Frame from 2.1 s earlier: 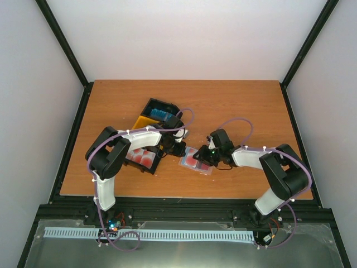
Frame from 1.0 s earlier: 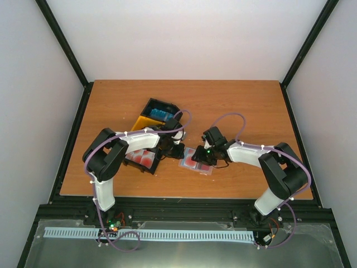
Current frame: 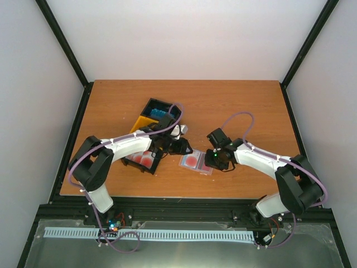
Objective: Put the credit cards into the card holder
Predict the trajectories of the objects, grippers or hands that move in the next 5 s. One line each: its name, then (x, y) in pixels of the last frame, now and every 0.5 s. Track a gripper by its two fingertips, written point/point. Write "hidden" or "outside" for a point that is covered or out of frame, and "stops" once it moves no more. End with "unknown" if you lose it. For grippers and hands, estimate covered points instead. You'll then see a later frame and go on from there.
red and white credit card: (192, 159) (192, 159) (193, 158) (196, 158) (199, 157) (201, 158) (202, 158) (202, 159) (203, 158) hidden hidden
robot's left gripper: (186, 152)/(192, 152) (185, 157)/(190, 156) (186, 159)/(191, 158) (189, 160)/(193, 159) (192, 158)/(196, 156) (194, 158)/(199, 156) (195, 159)/(201, 157) (196, 160)/(202, 157) stops

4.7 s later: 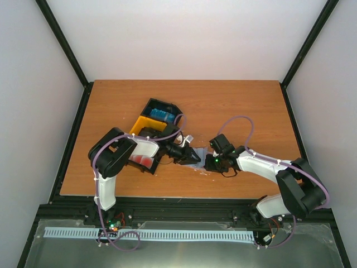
black and yellow three-bin card tray: (151, 136) (151, 136) (151, 136) (151, 136) (151, 136) (151, 136) (149, 135) (148, 134) (148, 134) (148, 134) (143, 143)
black credit card: (151, 136) (151, 136) (151, 136) hidden hidden hidden hidden hidden (148, 134) (148, 134) (144, 142)
robot's left gripper: (197, 163)/(201, 161) (197, 162)/(200, 160) (195, 162)/(199, 160) (188, 152)/(194, 151) (174, 147)/(181, 146) (171, 152)/(178, 151) (160, 149)/(168, 149) (157, 142)/(168, 141) (158, 126)/(170, 126) (161, 134)/(172, 134) (153, 148)/(164, 147)
robot's right gripper: (204, 166)/(210, 167) (211, 162)/(217, 163) (207, 163)/(211, 163) (195, 158)/(199, 158) (189, 156)/(194, 156) (194, 147)/(199, 148) (204, 145)/(209, 147) (207, 141)/(212, 142) (207, 137)/(213, 138) (209, 137)/(214, 138) (207, 139)/(212, 140)

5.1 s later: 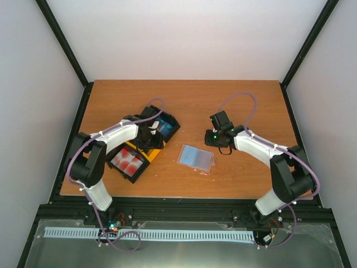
robot's left gripper: (151, 148)/(163, 147) (136, 139)/(149, 136) (143, 140)/(151, 139) (141, 138)/(151, 137) (145, 138)/(153, 138) (146, 139)/(154, 138) (145, 139)/(153, 139) (149, 142)/(157, 140) (152, 143)/(159, 141) (143, 139)/(154, 138) (137, 134)/(151, 133)
robot's right gripper: (206, 139)/(212, 140) (202, 140)/(207, 140) (190, 144)/(195, 144) (188, 143)/(193, 143) (180, 148)/(185, 146) (170, 148)/(175, 145) (164, 151)/(169, 148) stops

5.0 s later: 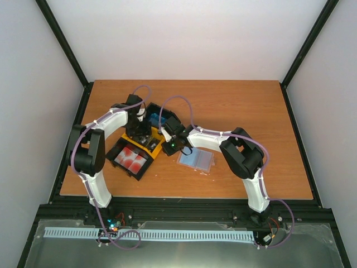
robot's left gripper: (137, 135)/(151, 134) (141, 136)/(153, 136) (146, 136)/(155, 136) (137, 132)/(147, 132) (140, 133)/(151, 133) (148, 138)/(157, 137) (147, 137)/(157, 136) (148, 139)/(158, 138) (150, 139)/(158, 138) (155, 139)/(161, 137) (156, 142)/(160, 141)

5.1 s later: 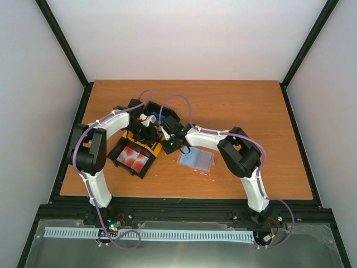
robot's left gripper: (156, 143)/(160, 142) (154, 142)/(156, 141) (153, 141)/(155, 141) (152, 141)/(153, 141) (152, 140)/(153, 140) (152, 140)/(152, 140) (150, 136)/(150, 136) (147, 133)/(148, 133) stops
robot's right gripper: (164, 149)/(168, 147) (165, 148)/(169, 146) (166, 148)/(170, 146) (166, 147)/(170, 145) (166, 148)/(170, 146) (166, 148)/(170, 146) (165, 139)/(170, 137) (153, 137)/(159, 135) (147, 139)/(154, 137) (147, 138)/(154, 136) (150, 138)/(157, 136)

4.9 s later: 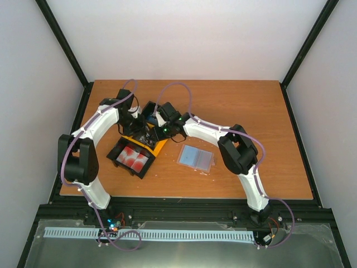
black credit card: (144, 135) (146, 135) (148, 123) (168, 115) (174, 116) (178, 120) (188, 131) (199, 154) (200, 158) (197, 157) (195, 156)
robot's left gripper: (145, 134)/(146, 134) (141, 136)/(142, 136) (143, 121)/(143, 121) (166, 113)/(166, 113) (170, 115)/(170, 115) (171, 118)/(172, 117) (173, 134)/(182, 133) (177, 153)/(186, 154) (178, 155)/(185, 155) stops
robot's right gripper: (150, 138)/(157, 136) (152, 140)/(158, 138) (154, 127)/(162, 125) (173, 112)/(181, 113) (177, 114)/(180, 116) (176, 114)/(176, 114) (201, 134)/(201, 134) (203, 155)/(203, 155) (200, 154)/(201, 154) (198, 152)/(198, 152) (196, 152)/(196, 153)

